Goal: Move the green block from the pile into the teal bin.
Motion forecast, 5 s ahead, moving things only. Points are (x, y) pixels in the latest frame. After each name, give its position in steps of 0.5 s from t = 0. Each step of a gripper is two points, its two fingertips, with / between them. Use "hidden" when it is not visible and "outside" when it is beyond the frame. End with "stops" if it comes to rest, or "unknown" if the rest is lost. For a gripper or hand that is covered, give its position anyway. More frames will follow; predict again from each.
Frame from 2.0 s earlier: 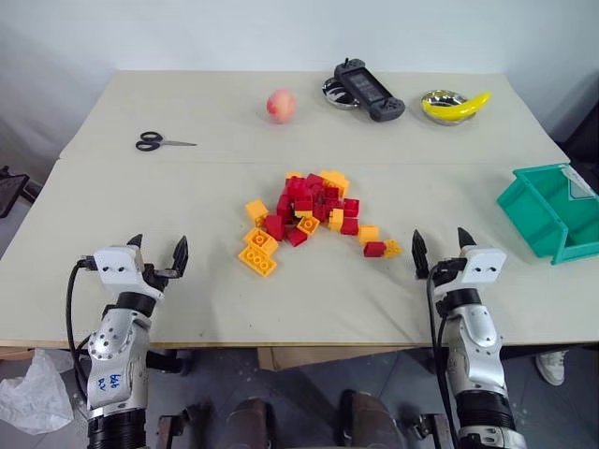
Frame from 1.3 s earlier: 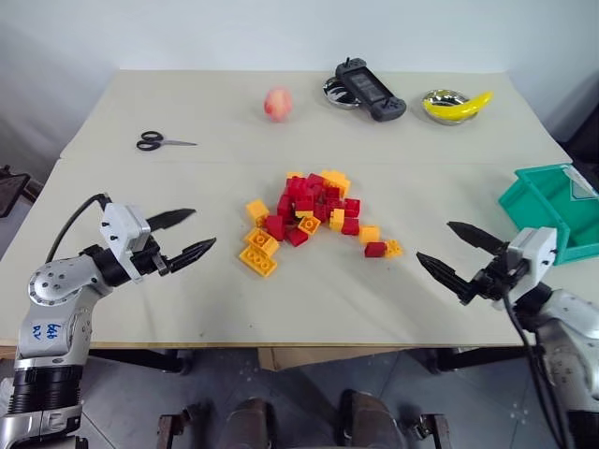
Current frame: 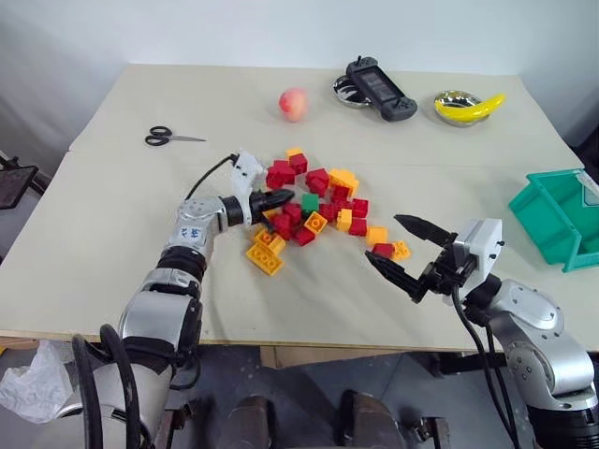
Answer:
green block: (310, 203) (302, 206) (300, 206) (294, 205) (286, 198) (272, 181) (272, 181) (286, 181) (286, 181) (302, 177) (302, 181)
teal bin: (569, 218) (560, 211) (557, 210) (548, 206) (546, 205) (548, 206) (548, 206) (563, 215) (566, 216) stops
pile of red and yellow blocks: (314, 211) (309, 213) (306, 213) (300, 214) (298, 214) (299, 213) (300, 213) (313, 213) stops
left gripper: (291, 192)/(294, 195) (277, 227)/(280, 231) (221, 227)/(240, 257) (220, 231)/(241, 265) (230, 229)/(251, 264) (252, 223)/(271, 261) (240, 217)/(263, 249) (231, 188)/(260, 212) (277, 172)/(301, 195) (293, 170)/(309, 184) (298, 175)/(305, 180)
right gripper: (365, 252)/(394, 216) (365, 259)/(393, 222) (324, 222)/(347, 189) (288, 216)/(307, 190) (280, 202)/(292, 182) (298, 166)/(302, 162) (314, 199)/(331, 177) (391, 260)/(418, 224) (391, 263)/(426, 228) (388, 264)/(429, 233) (391, 261)/(432, 231)

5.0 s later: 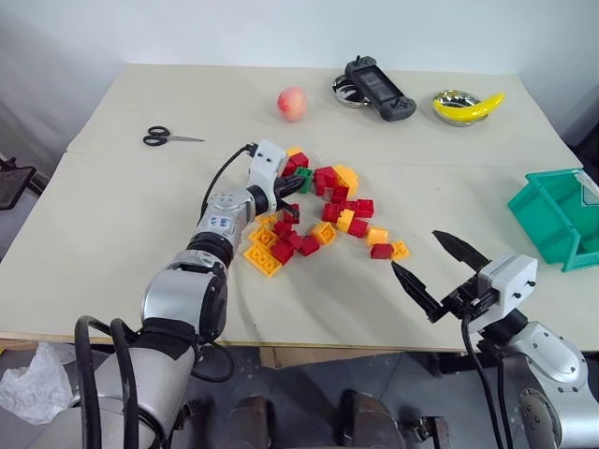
green block: (302, 181) (304, 183) (304, 182) (339, 196) (383, 214) (398, 212) (398, 208) (398, 205) (385, 207) (468, 193) (584, 200)
teal bin: (568, 217) (570, 219) (565, 216) (568, 217) (569, 217) (570, 217) (565, 214) (560, 211) (554, 208) (567, 216) (568, 216)
left gripper: (298, 175)/(305, 180) (292, 172)/(312, 181) (298, 176)/(317, 184) (339, 185)/(355, 199) (391, 197)/(404, 218) (384, 197)/(402, 229) (319, 206)/(337, 242) (255, 215)/(271, 254) (266, 222)/(280, 264) (268, 225)/(286, 268) (318, 202)/(338, 245)
right gripper: (391, 261)/(432, 231) (388, 265)/(429, 236) (389, 269)/(431, 243) (430, 282)/(480, 259) (481, 299)/(542, 279) (479, 285)/(537, 268) (431, 244)/(474, 231) (383, 203)/(412, 194) (373, 212)/(394, 202) (451, 196)/(480, 191) (569, 203)/(594, 196)

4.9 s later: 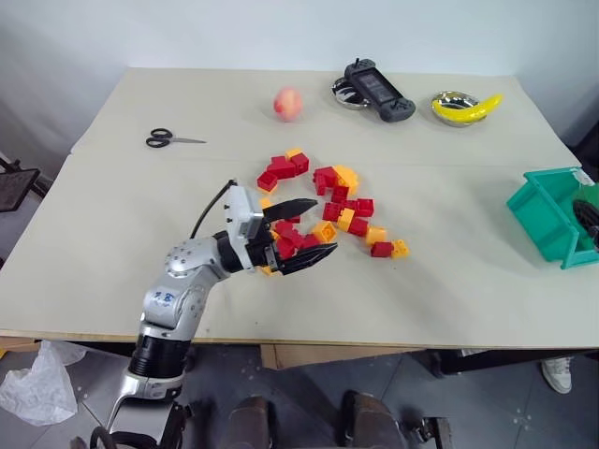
green block: (588, 197) (571, 210) (513, 221) (512, 217) (508, 215) (509, 206) (512, 199) (513, 197) (535, 174) hidden hidden
teal bin: (567, 216) (569, 216) (571, 217) (568, 216) (564, 213) (564, 209) (565, 205) (563, 203) (571, 204) stops
left gripper: (317, 201)/(338, 244) (319, 208)/(337, 250) (256, 220)/(279, 254) (281, 222)/(301, 262) (289, 221)/(309, 263) (290, 219)/(311, 260) (291, 217)/(313, 258) (292, 216)/(314, 257) (293, 215)/(316, 257) (328, 210)/(349, 258) (318, 212)/(339, 258)
right gripper: (574, 201)/(597, 194) (551, 210)/(582, 205) (512, 195)/(563, 178) (479, 230)/(524, 214) (468, 232)/(514, 219) (482, 208)/(523, 201) (490, 195)/(527, 193) (495, 197)/(525, 192) (522, 171)/(547, 168) outside (572, 159)/(597, 155)

